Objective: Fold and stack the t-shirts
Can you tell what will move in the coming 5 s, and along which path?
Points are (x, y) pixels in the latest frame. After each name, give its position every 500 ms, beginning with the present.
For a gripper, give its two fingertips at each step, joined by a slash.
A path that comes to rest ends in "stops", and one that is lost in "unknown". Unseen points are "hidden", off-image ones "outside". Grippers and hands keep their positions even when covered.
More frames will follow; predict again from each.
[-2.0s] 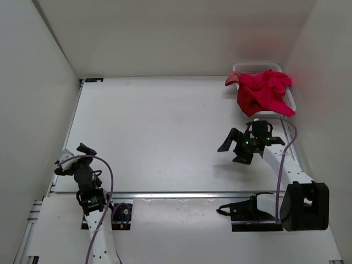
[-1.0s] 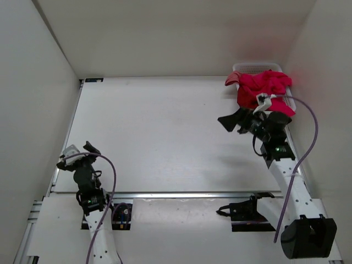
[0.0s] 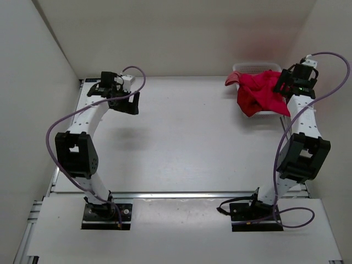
crimson t-shirt: (267, 91) (267, 91) (267, 91) (264, 86) (245, 68) (203, 73) (186, 106) (185, 119) (185, 124) stops
left gripper: (120, 92)/(137, 93) (126, 91)/(143, 94) (126, 94)/(143, 97) (123, 91)/(140, 94) (103, 78)/(122, 79) (90, 70)/(110, 70) (114, 88)/(129, 93) (159, 127)/(164, 141) (179, 150)/(179, 167) (177, 160)/(175, 169) (161, 156)/(161, 158)
right gripper: (274, 91)/(287, 100) (265, 90)/(277, 95) (267, 89)/(272, 91) (267, 74)/(269, 75) (242, 20)/(244, 19) (232, 1)/(234, 0) (222, 60)/(227, 61) (221, 113)/(234, 113) (221, 129)/(237, 129) (221, 124)/(238, 125) (218, 127)/(234, 127)

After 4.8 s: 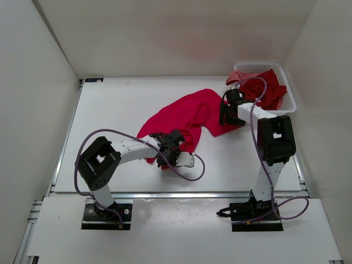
crimson t-shirt: (185, 124) (182, 122) (168, 132) (169, 134) (169, 135) (168, 137) (165, 103) (154, 101) (166, 105) (170, 110) (162, 112)
left gripper: (173, 163)/(172, 165) (142, 144)/(142, 147) (115, 144)/(116, 146) (118, 146)/(120, 148) (122, 148)/(123, 150) (121, 147)/(123, 149) (90, 81)/(92, 82) (61, 62)/(63, 63) (83, 71)/(86, 72) (100, 79)/(102, 80) (87, 76)/(89, 77)
right gripper: (221, 124)/(237, 125) (212, 131)/(228, 130) (219, 131)/(237, 131) (217, 135)/(234, 134) (215, 143)/(232, 143) (219, 155)/(222, 155) (224, 85)/(227, 85) (219, 66)/(221, 65) (226, 49)/(228, 47) (224, 55)/(226, 55) (218, 71)/(220, 70)

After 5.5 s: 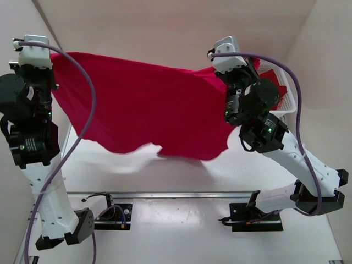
crimson t-shirt: (150, 105) (165, 114) (170, 117) (167, 123) (166, 128) (167, 127) (167, 127) (166, 128) (164, 130) stops
left gripper: (49, 61)/(52, 61) (85, 72)/(87, 72) (109, 81)/(111, 81) (112, 96)/(114, 97) (112, 109)/(114, 110) (114, 107)/(116, 108) (117, 105)/(118, 106) (110, 107)/(113, 109) (99, 111)/(105, 115) (94, 123)/(104, 127) (95, 137)/(109, 140)
right gripper: (217, 71)/(220, 70) (218, 63)/(221, 62) (217, 66)/(219, 66) (213, 85)/(215, 85) (213, 100)/(215, 100) (211, 98)/(214, 98) (210, 96)/(213, 97) (211, 106)/(217, 106) (211, 121)/(224, 121) (212, 135)/(226, 135) (213, 145)/(218, 145)

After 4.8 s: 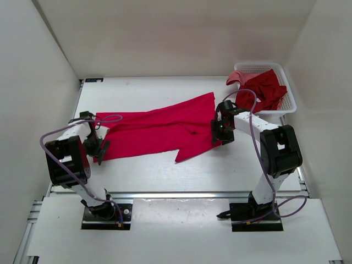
crimson t-shirt: (163, 131) (163, 131) (163, 131) (163, 129) (165, 126) (167, 125) (166, 126) (166, 126) (166, 108) (165, 90) (164, 124)
left gripper: (95, 138)/(108, 142) (92, 134)/(107, 135) (95, 134)/(104, 133) (95, 127)/(98, 127) (96, 118)/(98, 118) (103, 120)/(105, 120) (102, 122)/(105, 122) (101, 121)/(103, 121) (95, 96)/(97, 96) (91, 82)/(93, 82) (100, 130)/(103, 130)
right gripper: (213, 144)/(224, 144) (212, 144)/(219, 144) (213, 144)/(219, 144) (215, 139)/(217, 138) (213, 118)/(218, 119) (206, 118)/(216, 119) (200, 137)/(211, 136) (200, 136)/(208, 135) (214, 107)/(216, 106) (225, 92)/(227, 91) (221, 149)/(224, 148)

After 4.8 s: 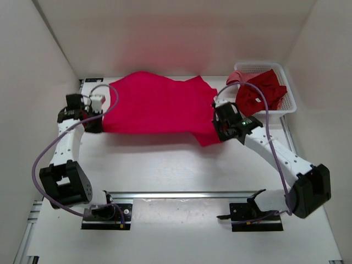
crimson t-shirt: (162, 106) (168, 154) (160, 112) (156, 85) (158, 102) (161, 119) (161, 123) (160, 121) stops
left gripper: (99, 118)/(101, 118) (103, 151)/(105, 151) (84, 84)/(86, 84) (69, 70)/(72, 70) (83, 101)/(85, 102) (97, 133)/(99, 134) (100, 134)/(104, 135) (99, 122)/(106, 123) (86, 123)/(95, 123) (80, 125)/(90, 123) (86, 129)/(90, 128)
right gripper: (219, 139)/(222, 139) (225, 165)/(227, 165) (217, 79)/(219, 78) (223, 68)/(226, 68) (219, 97)/(221, 97) (214, 127)/(216, 126) (211, 129)/(216, 128) (209, 121)/(216, 119) (213, 130)/(223, 128) (217, 139)/(226, 139) (219, 141)/(223, 141)

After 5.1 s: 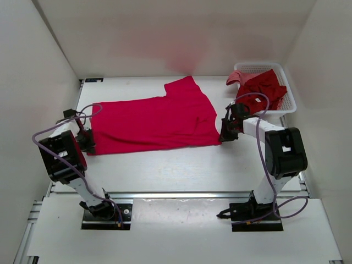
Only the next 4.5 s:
crimson t-shirt: (159, 120) (169, 127) (173, 133) stops
left gripper: (88, 130)/(90, 130) (92, 132)/(96, 132) (91, 132)/(100, 133) (92, 127)/(102, 128) (92, 127)/(102, 128) (93, 125)/(102, 126) (93, 124)/(103, 125) (136, 127)/(144, 129) (192, 131)/(198, 136) (209, 132)/(214, 136)
right gripper: (219, 141)/(222, 141) (227, 146)/(232, 146) (222, 144)/(232, 143) (207, 146)/(216, 145) (205, 147)/(212, 146) (199, 137)/(206, 137) (194, 126)/(199, 127) (206, 127)/(215, 128) (224, 132)/(237, 134) (234, 141)/(247, 145)

